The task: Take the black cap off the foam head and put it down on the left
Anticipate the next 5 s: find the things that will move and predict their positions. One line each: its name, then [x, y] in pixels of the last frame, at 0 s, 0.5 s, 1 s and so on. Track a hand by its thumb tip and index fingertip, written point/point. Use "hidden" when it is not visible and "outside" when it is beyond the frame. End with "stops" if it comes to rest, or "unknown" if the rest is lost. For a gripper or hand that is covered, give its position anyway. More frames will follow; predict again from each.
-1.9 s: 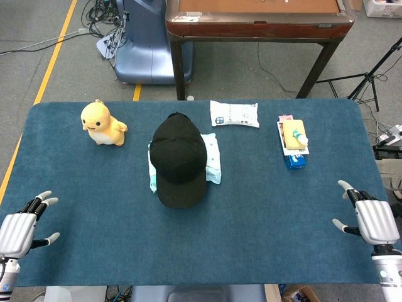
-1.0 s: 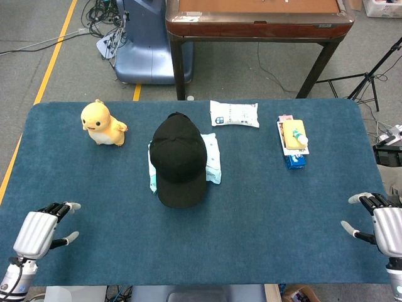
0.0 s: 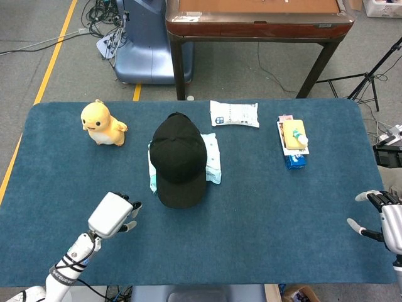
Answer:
left robot hand: [136, 223]/[134, 216] [151, 216]/[150, 209] [157, 215]/[155, 208] [162, 215]/[161, 208] [168, 213]/[168, 206] [171, 209]/[170, 203] [171, 209]/[169, 203] [175, 212]/[173, 205] [181, 210]/[178, 203] [178, 204]/[178, 191] [176, 202]/[178, 187]
right robot hand: [348, 220]/[356, 199] [351, 219]/[360, 199] [355, 219]/[365, 199] [361, 220]/[371, 199] [369, 221]/[380, 201] stops

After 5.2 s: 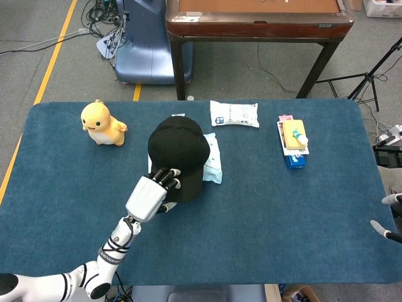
black baseball cap: [178, 159] [178, 158] [178, 158] [178, 157] [177, 155] [177, 152] [178, 150] [178, 149] [178, 147] [178, 147] [179, 144]
left robot hand: [177, 202]/[178, 187] [175, 201]/[176, 191] [175, 199]/[176, 192] [175, 196]/[175, 191] [173, 192]/[173, 186] [168, 187]/[168, 181] [170, 182]/[170, 176] [173, 181]/[173, 176] [171, 180]/[171, 174] [172, 178]/[171, 172] [175, 172]/[174, 166]
right robot hand: [371, 221]/[383, 201] [371, 221]/[382, 201] [371, 221]/[382, 201] [370, 221]/[382, 201] [369, 221]/[381, 201] [368, 220]/[379, 201] [366, 220]/[376, 200] [364, 219]/[374, 199] stops

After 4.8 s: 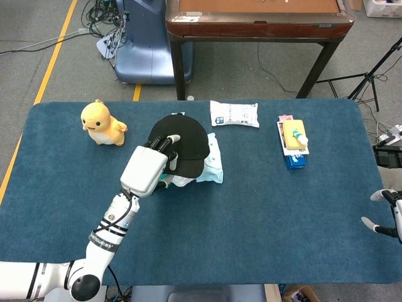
black baseball cap: [178, 146] [180, 142] [179, 139] [178, 131] [172, 120] [153, 111] [126, 110] [110, 121] [99, 139] [89, 150] [90, 168]
yellow plush toy: [103, 124] [103, 124] [103, 124] [103, 124] [103, 124] [103, 124] [103, 124] [103, 126] [101, 134] [97, 143] [92, 159]
left robot hand: [173, 175]/[173, 169] [178, 167]/[177, 162] [180, 162]/[178, 158] [176, 148]/[174, 144] [168, 136]/[164, 132] [148, 125]/[143, 121] [119, 124]/[114, 120] [88, 140]/[84, 136] [75, 162]/[71, 157] [62, 177]/[59, 172] [70, 201]/[66, 194]
right robot hand: [362, 218]/[371, 198] [362, 218]/[371, 198] [361, 217]/[370, 198] [360, 217]/[369, 198] [359, 217]/[368, 198] [358, 217]/[366, 198] [357, 217]/[365, 198] [356, 217]/[365, 198] [355, 217]/[363, 198] stops

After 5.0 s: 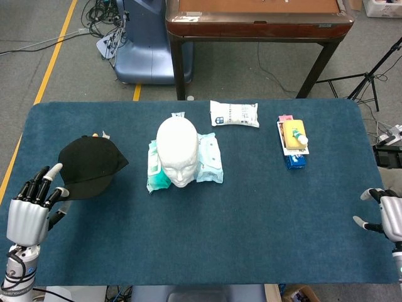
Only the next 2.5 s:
black baseball cap: [90, 168] [98, 180] [101, 193] [108, 201] stops
left robot hand: [70, 201]/[66, 194] [80, 217]/[78, 210] [77, 227]/[81, 204] [65, 228]/[68, 196] [57, 223]/[57, 192] [56, 234]/[57, 207]
right robot hand: [354, 217]/[361, 198] [354, 217]/[362, 198] [354, 217]/[362, 198] [353, 217]/[361, 198] [350, 218]/[357, 199] [345, 218]/[352, 199]

